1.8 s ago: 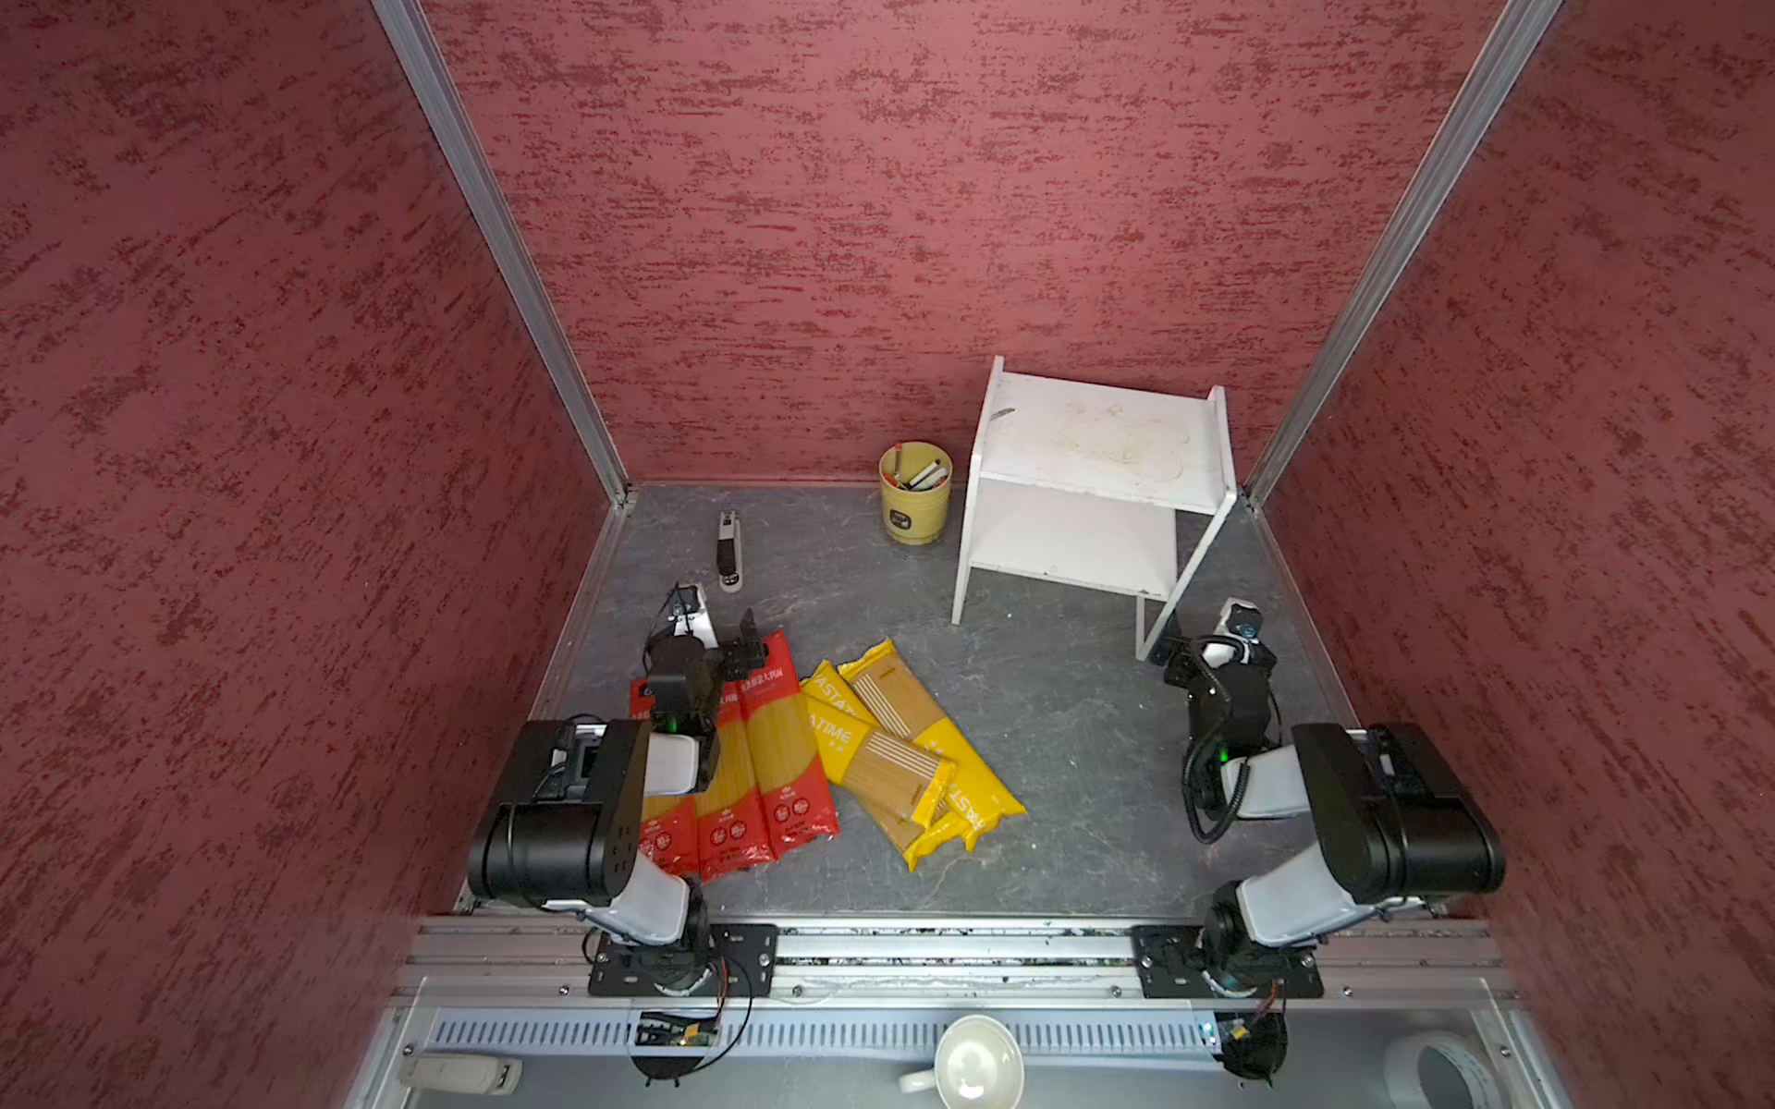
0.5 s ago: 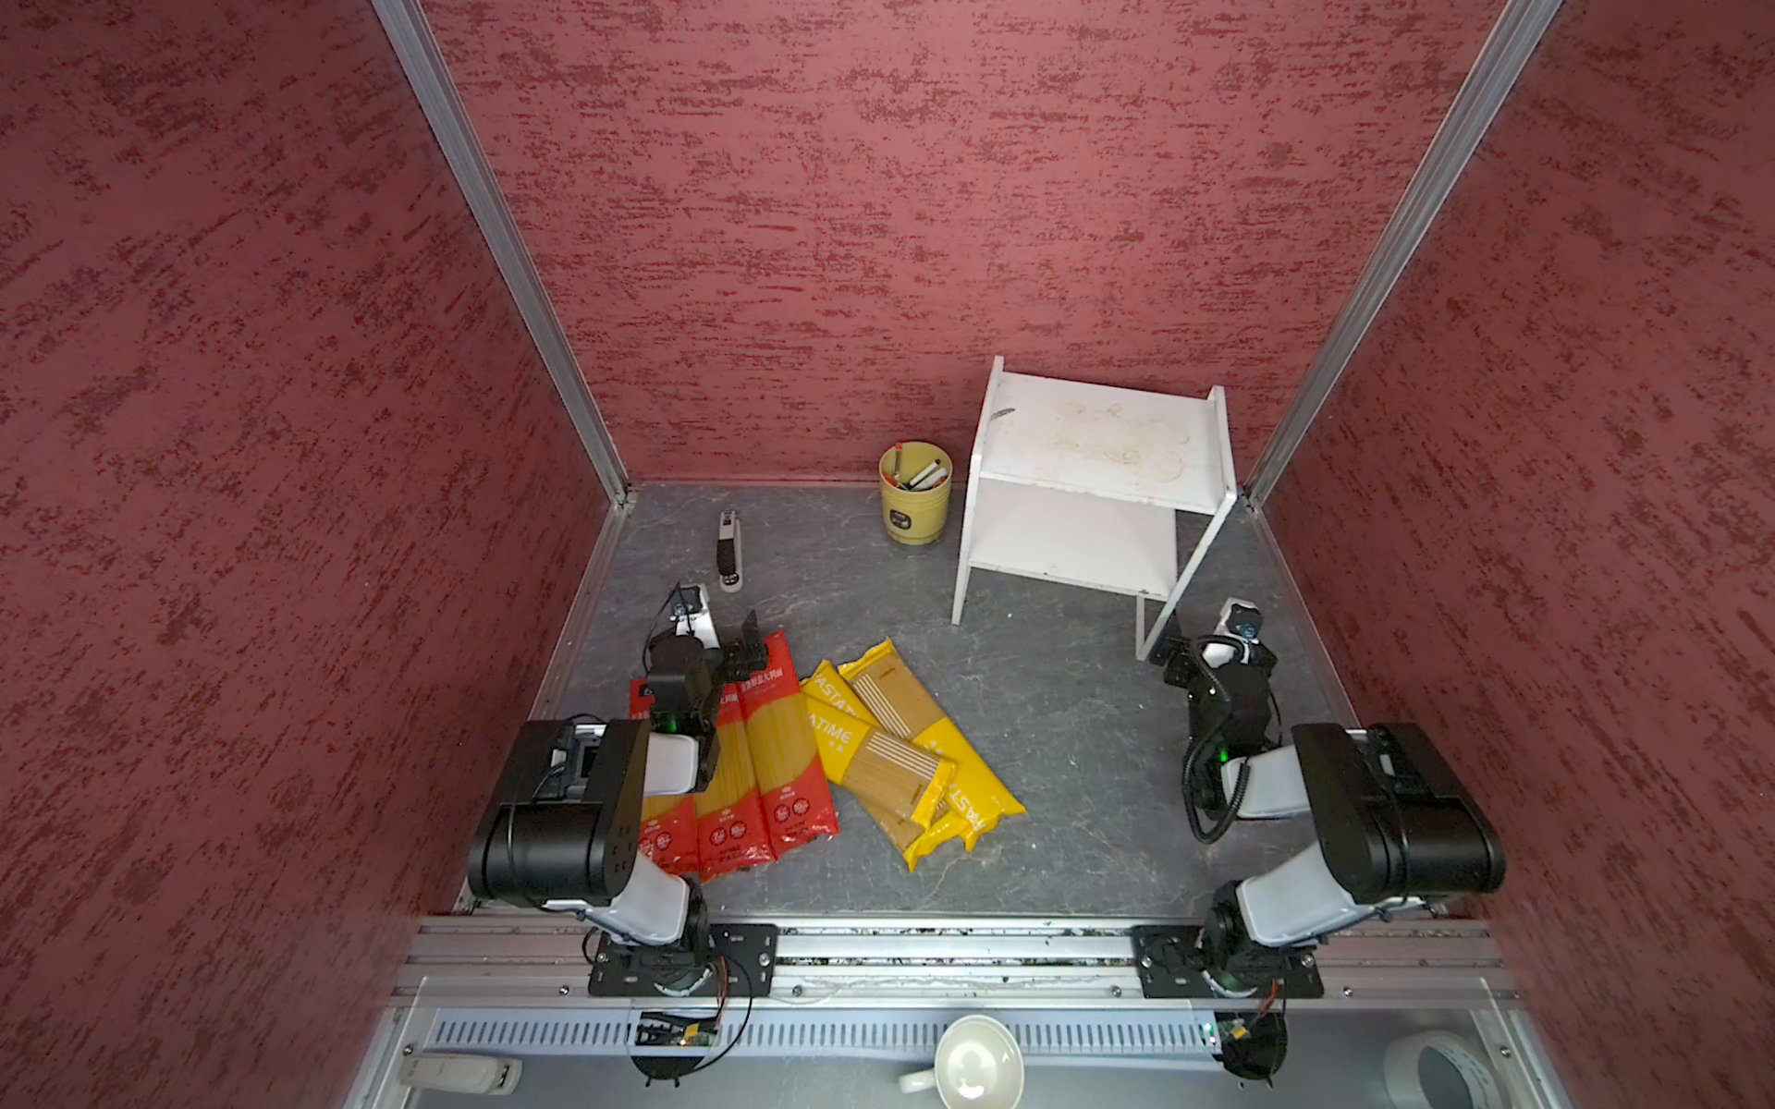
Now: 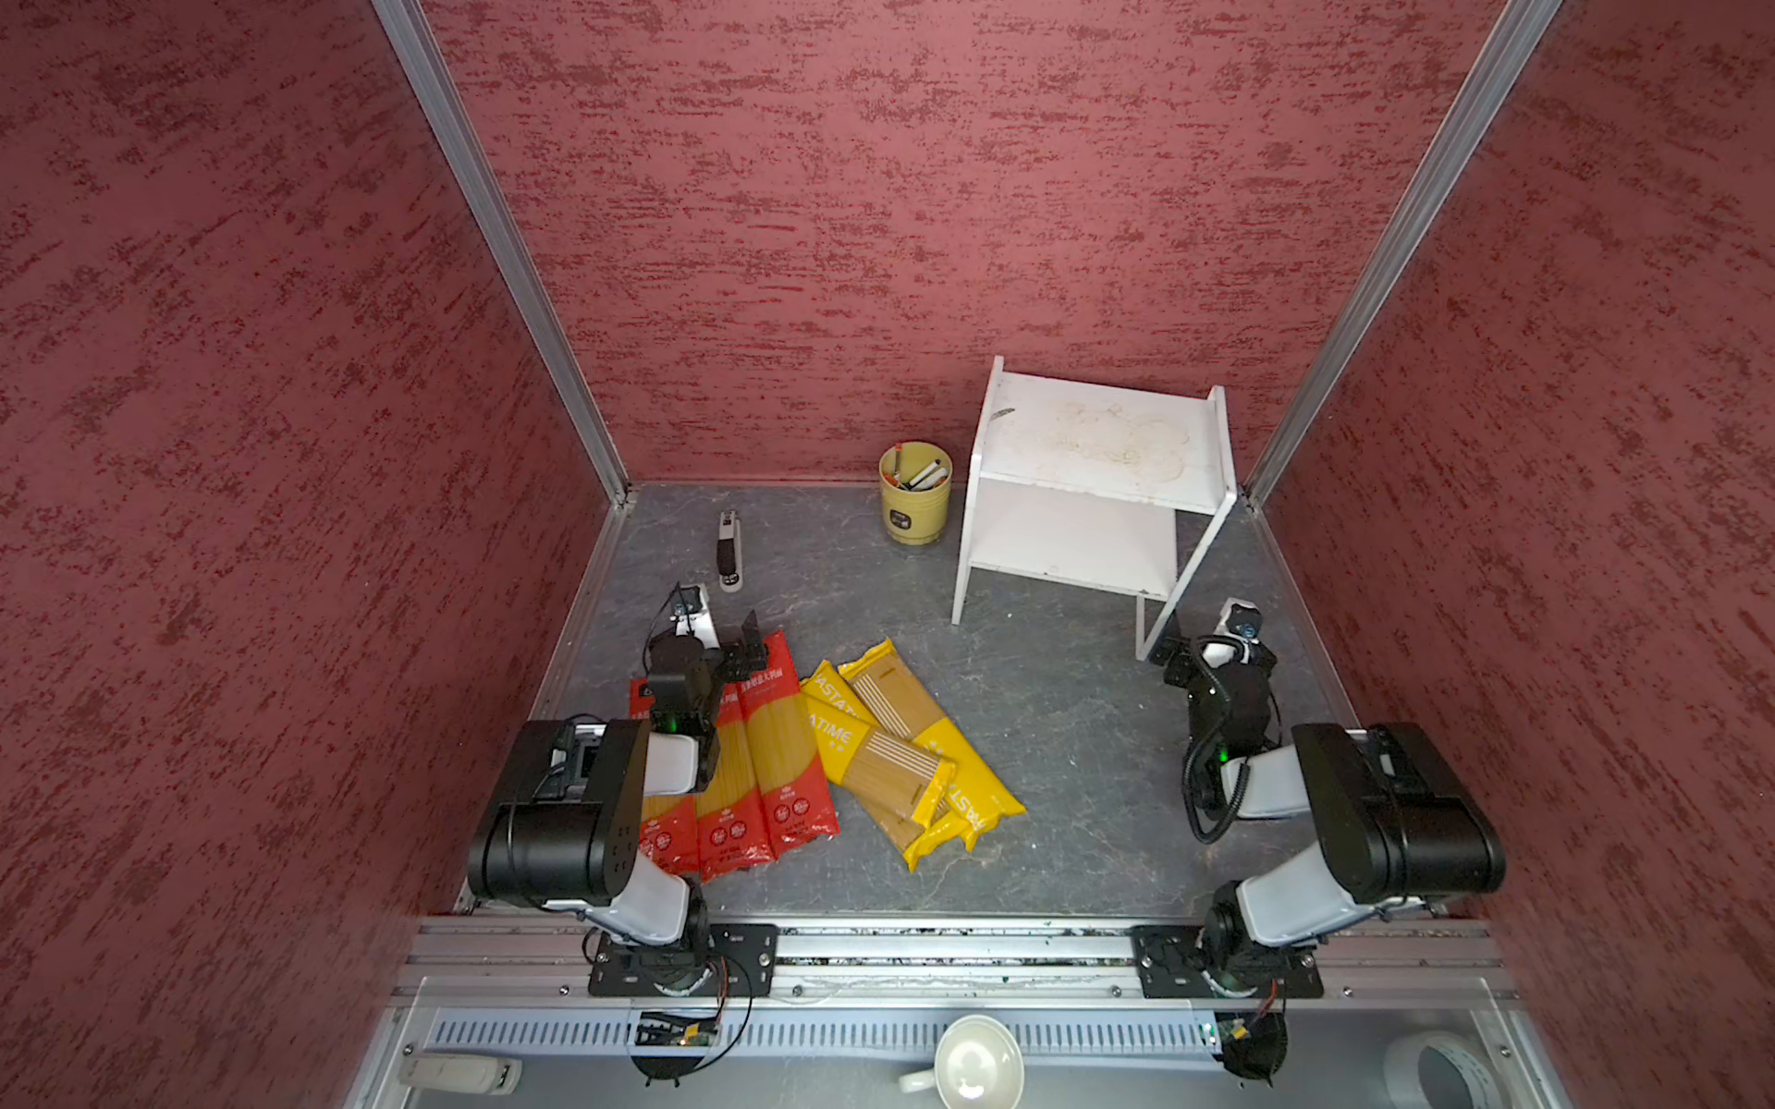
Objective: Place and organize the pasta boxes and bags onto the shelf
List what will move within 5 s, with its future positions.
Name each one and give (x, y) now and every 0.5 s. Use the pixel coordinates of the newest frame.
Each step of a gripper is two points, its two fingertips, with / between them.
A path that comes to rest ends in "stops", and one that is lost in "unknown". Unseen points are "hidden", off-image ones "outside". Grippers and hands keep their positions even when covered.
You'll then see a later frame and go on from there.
white two-tier shelf: (1093, 502) (1093, 502) (1093, 502) (1053, 486) stops
yellow spaghetti bag: (874, 757) (874, 757) (874, 757) (874, 757) (874, 757) (874, 757) (876, 757) (879, 757) (890, 757) (930, 729) (944, 713)
robot's left gripper: (689, 622)/(753, 615) (689, 622)/(753, 615) (687, 589)/(758, 579) (695, 618)/(752, 589) (743, 647)/(808, 622) (796, 698)/(849, 685) (825, 726)/(860, 712) (831, 723)/(864, 710) (832, 688)/(865, 675) (877, 694)/(913, 682) (876, 724)/(910, 710)
robot's right gripper: (1174, 614)/(1242, 631) (1175, 613)/(1243, 631) (1201, 571)/(1272, 598) (1137, 580)/(1175, 605) (1072, 613)/(1110, 631) (952, 696)/(978, 691) (898, 748)/(922, 737) (896, 771)/(908, 763) (924, 765)/(929, 764) (975, 749)/(980, 750) (965, 758)/(968, 759)

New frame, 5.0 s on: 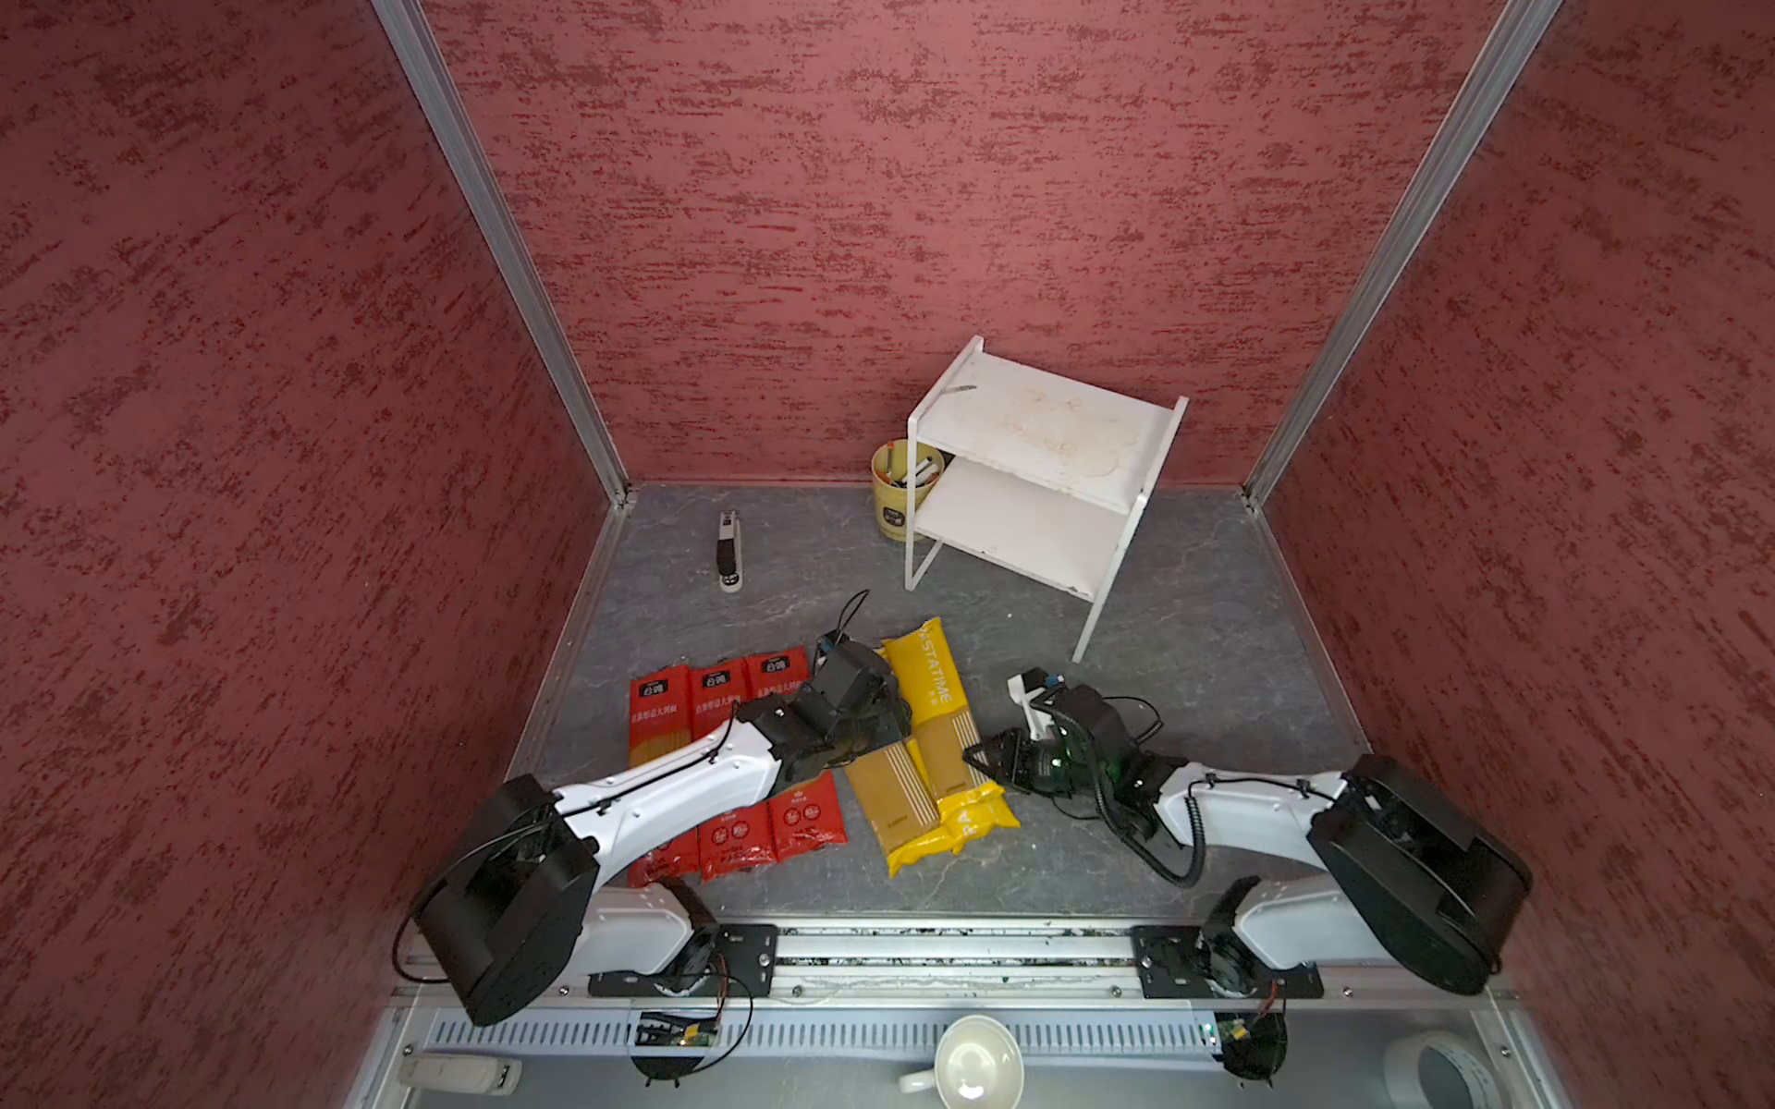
yellow spaghetti bag: (943, 713) (946, 715) (949, 715) (934, 706) (924, 699) (911, 643) (900, 586) (923, 522) (949, 488) (965, 475) (986, 461)
robot's left gripper: (876, 725)/(910, 711) (871, 719)/(910, 701) (867, 707)/(910, 685) (863, 685)/(910, 658) (839, 678)/(875, 648) (866, 675)/(897, 645) (898, 569)/(909, 556) (926, 495)/(931, 486) (948, 464)/(953, 456) (964, 454)/(974, 440) (935, 494)/(955, 469)
robot's right gripper: (963, 757)/(967, 759) (970, 757)/(974, 758) (973, 759)/(976, 760) (960, 749)/(963, 750) (941, 750)/(943, 750) (919, 719)/(921, 719) (916, 646)/(918, 646) (942, 572)/(946, 575) (951, 539)/(958, 546) (961, 538)/(961, 541) (969, 508)/(970, 513)

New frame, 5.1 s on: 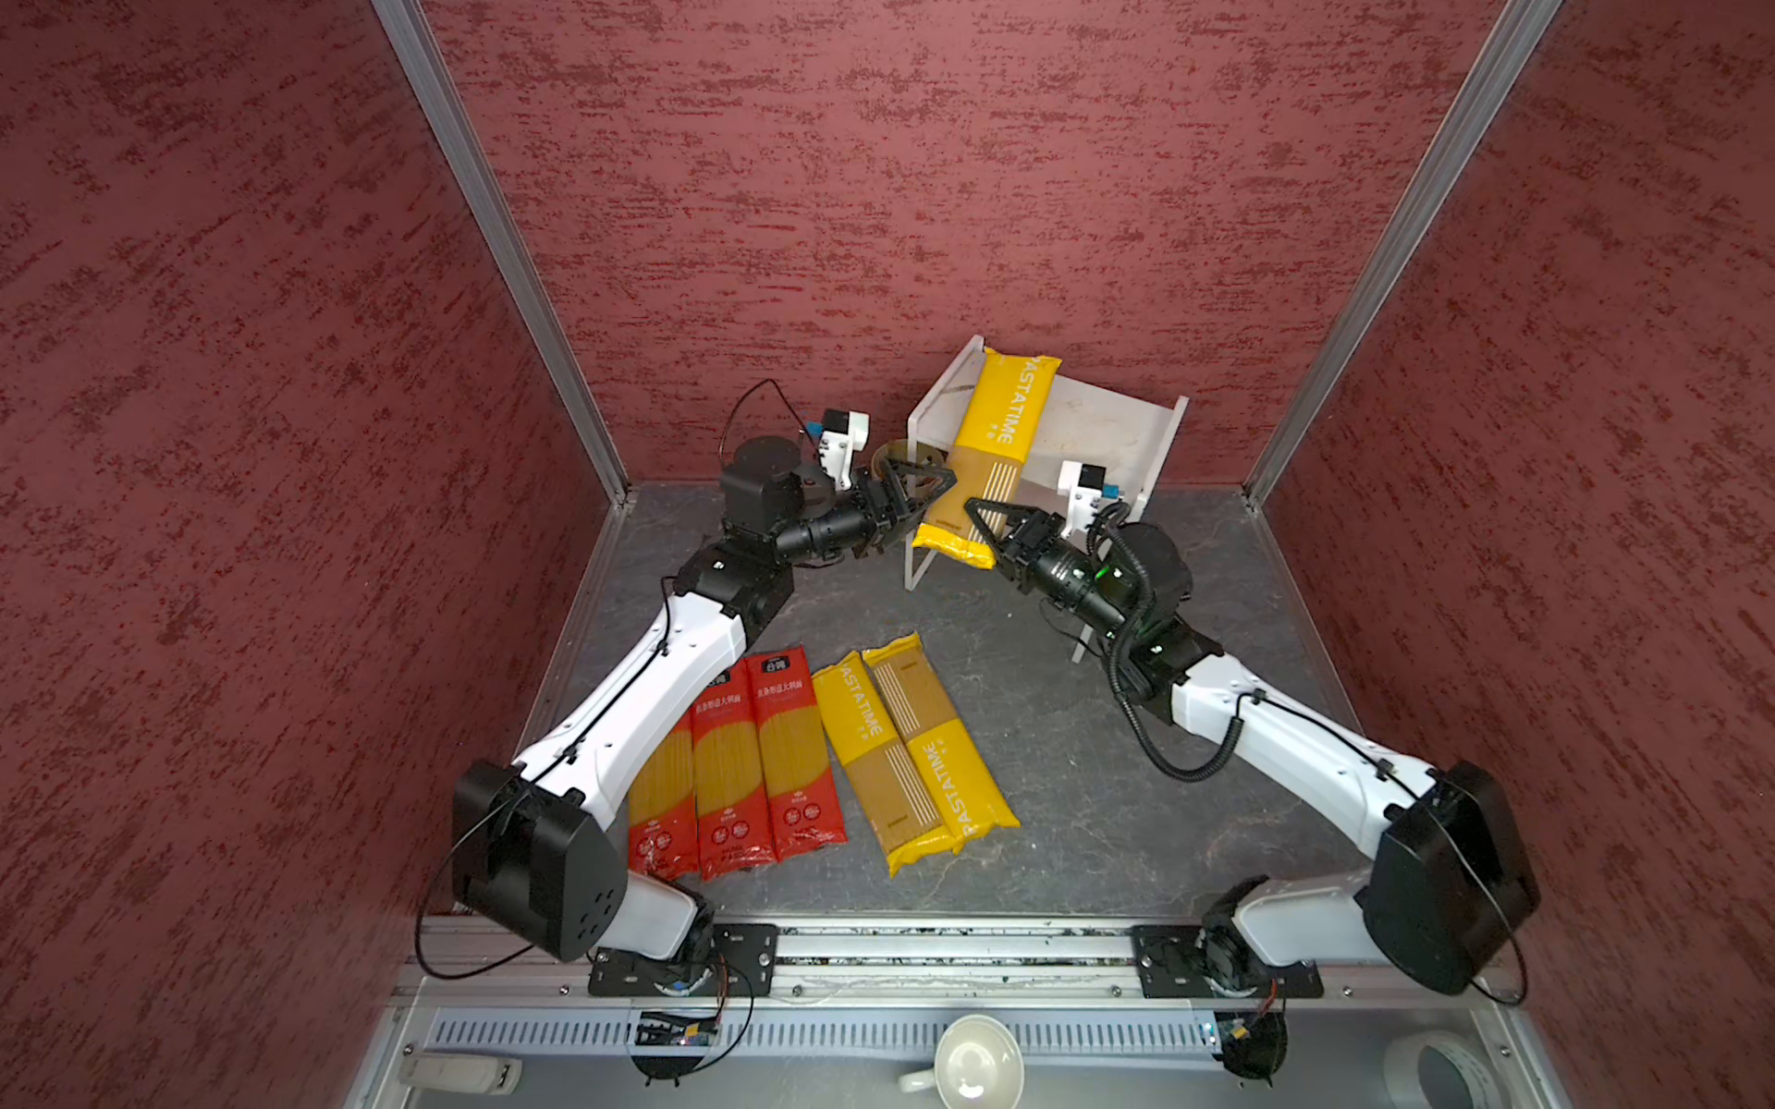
yellow spaghetti bag: (990, 457) (990, 449) (990, 441) (981, 401) (992, 399) stops
robot's left gripper: (934, 503)/(954, 478) (952, 510)/(962, 498) (951, 489)/(955, 482) (949, 443)/(953, 436) (961, 438)/(965, 431) (959, 438)/(967, 423) (911, 482)/(928, 451) (893, 638)/(934, 629) (877, 698)/(922, 692) (847, 689)/(889, 677) (857, 695)/(897, 681)
robot's right gripper: (972, 500)/(973, 506) (974, 472)/(976, 479) (988, 488)/(993, 508) (972, 560)/(979, 574) (959, 579)/(970, 593) (956, 594)/(968, 608) (953, 653)/(976, 663) (958, 728)/(987, 730) (943, 758)/(972, 760) (935, 755)/(940, 757) (939, 748)/(955, 757)

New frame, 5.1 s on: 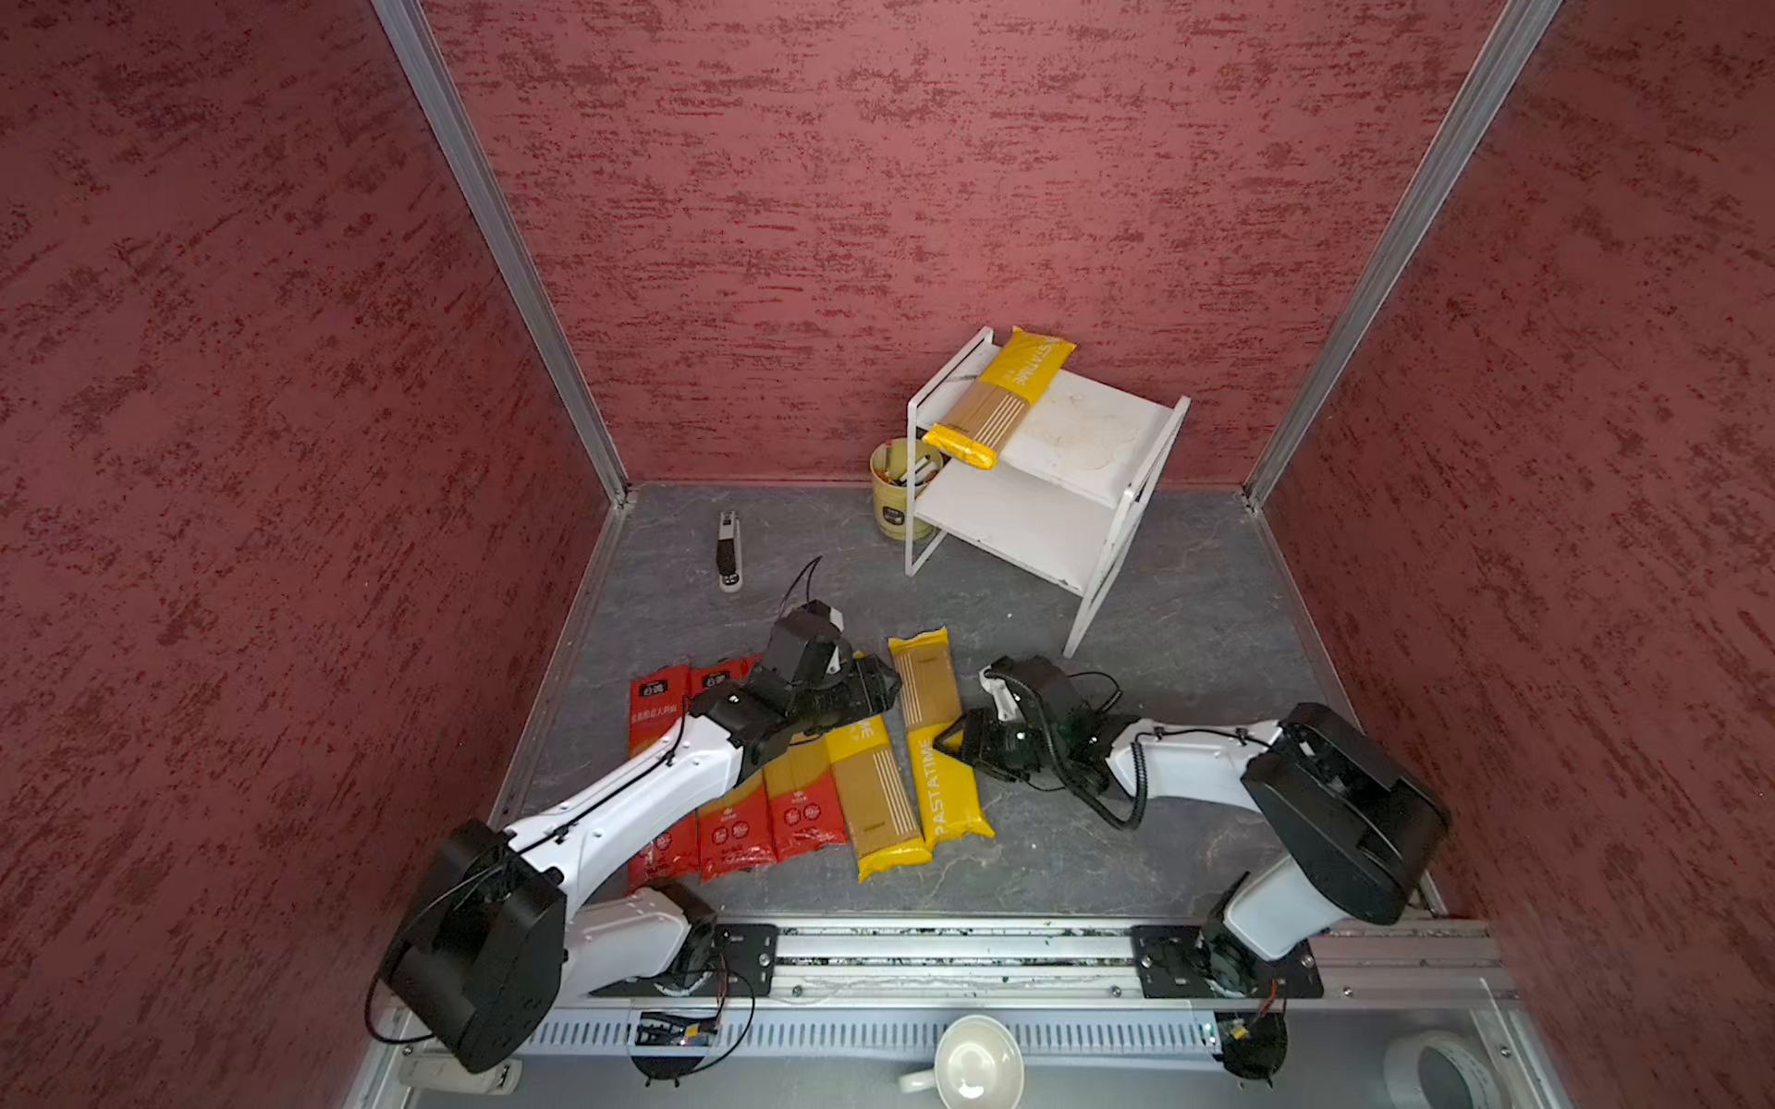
yellow spaghetti bag: (937, 735) (926, 729) (935, 724) (922, 668) (905, 628) (882, 612) (882, 607) (884, 601) (889, 592) (895, 584) (935, 508)
robot's left gripper: (860, 696)/(900, 682) (860, 699)/(900, 683) (825, 659)/(862, 640) (802, 633)/(832, 606) (842, 648)/(871, 625) (861, 598)/(885, 578) (869, 573)/(882, 558) (878, 553)/(884, 547) (899, 535)/(902, 530) (880, 532)/(890, 511) (889, 612)/(908, 600)
robot's right gripper: (934, 745)/(956, 756) (930, 736)/(937, 739) (936, 726)/(941, 728) (924, 676)/(928, 678) (910, 637)/(913, 639) (888, 625)/(891, 626) (887, 623)/(890, 624) (889, 612)/(894, 615) (877, 614)/(880, 616) (880, 609)/(883, 610) (910, 531)/(915, 534)

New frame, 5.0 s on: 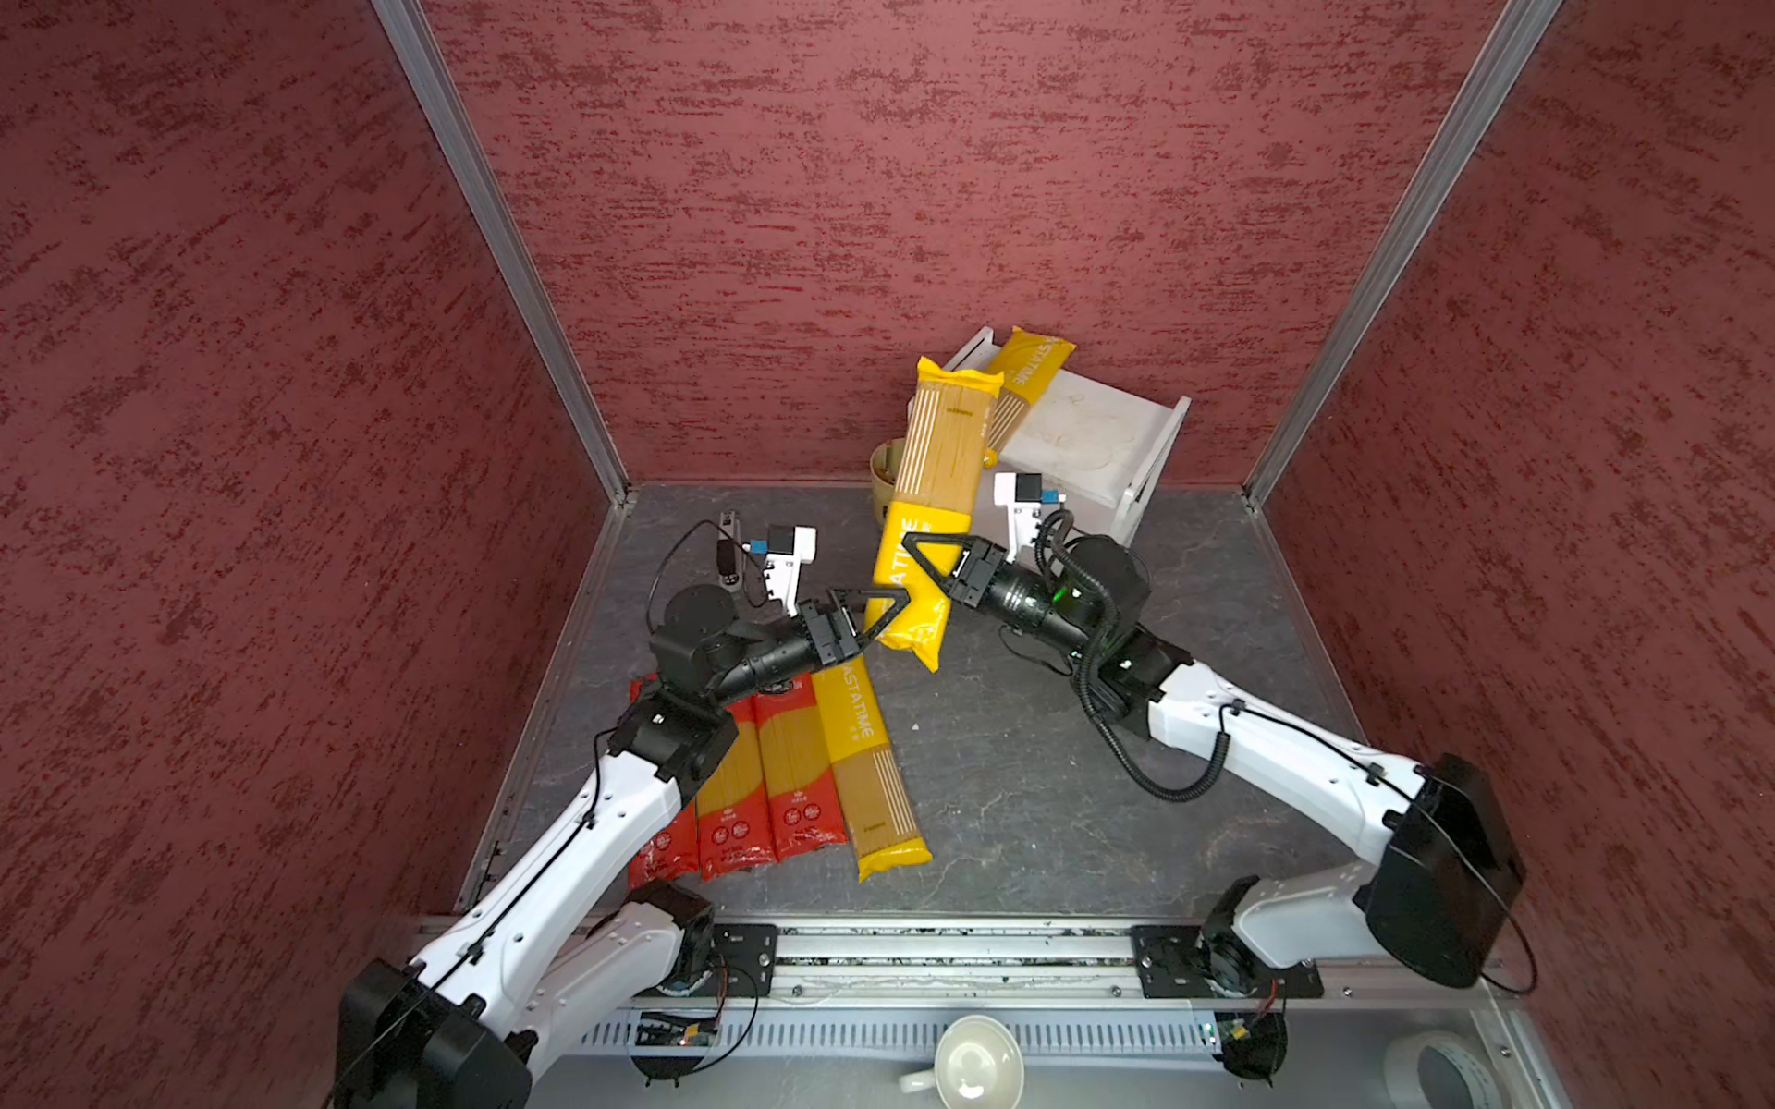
yellow spaghetti bag: (932, 510) (976, 474) (1023, 477) (1030, 448) (1051, 427) stops
robot's left gripper: (888, 608)/(906, 596) (934, 586)/(946, 576) (974, 555)/(977, 551) (1007, 490)/(1013, 482) (1033, 467)/(1038, 457) (1027, 471)/(1039, 445) (1012, 485)/(1019, 470) (1006, 490)/(1022, 458) (875, 567)/(907, 540) (799, 722)/(844, 696) (789, 745)/(833, 718)
robot's right gripper: (907, 537)/(912, 539) (937, 500)/(941, 504) (992, 491)/(1002, 504) (1056, 548)/(1068, 562) (1037, 590)/(1053, 607) (1029, 598)/(1045, 614) (1026, 605)/(1042, 622) (1023, 617)/(1040, 634) (972, 641)/(997, 655) (876, 688)/(911, 690) (864, 736)/(896, 735)

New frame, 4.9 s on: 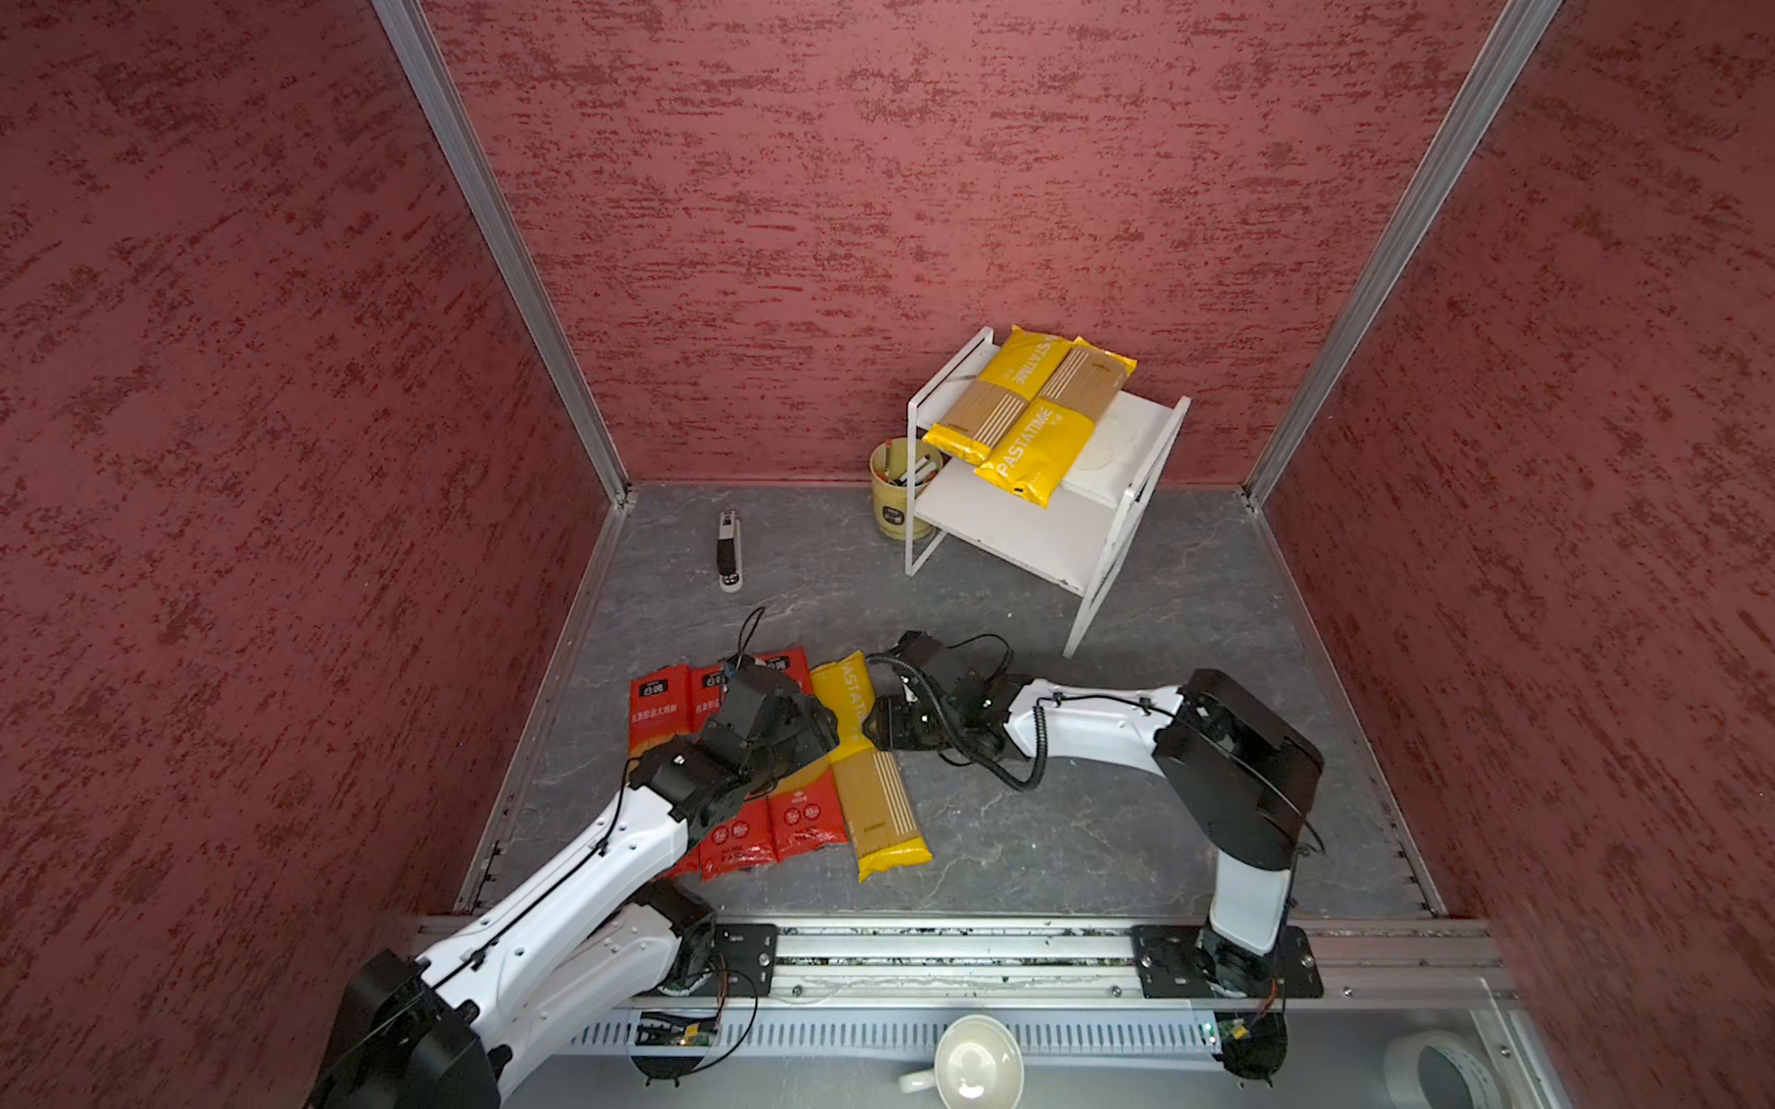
yellow spaghetti bag: (865, 765) (862, 765) (898, 760) (933, 755) (927, 741) (901, 624) (946, 474) (960, 452) (972, 452) (988, 445) (1000, 456)
robot's left gripper: (790, 746)/(834, 720) (787, 741)/(831, 714) (796, 741)/(841, 716) (829, 747)/(876, 728) (820, 716)/(865, 695) (768, 630)/(807, 607) (816, 625)/(851, 609) (908, 600)/(937, 583) (909, 553)/(925, 539) (919, 531)/(924, 525) (931, 519)/(935, 513)
robot's right gripper: (864, 729)/(897, 729) (859, 743)/(875, 743) (884, 737)/(891, 737) (942, 730)/(960, 737) (928, 722)/(932, 723) (907, 614)/(909, 614) (954, 472)/(956, 472) (969, 445)/(971, 446) (974, 451)/(975, 452) (996, 445)/(997, 446) (1012, 455)/(1017, 463)

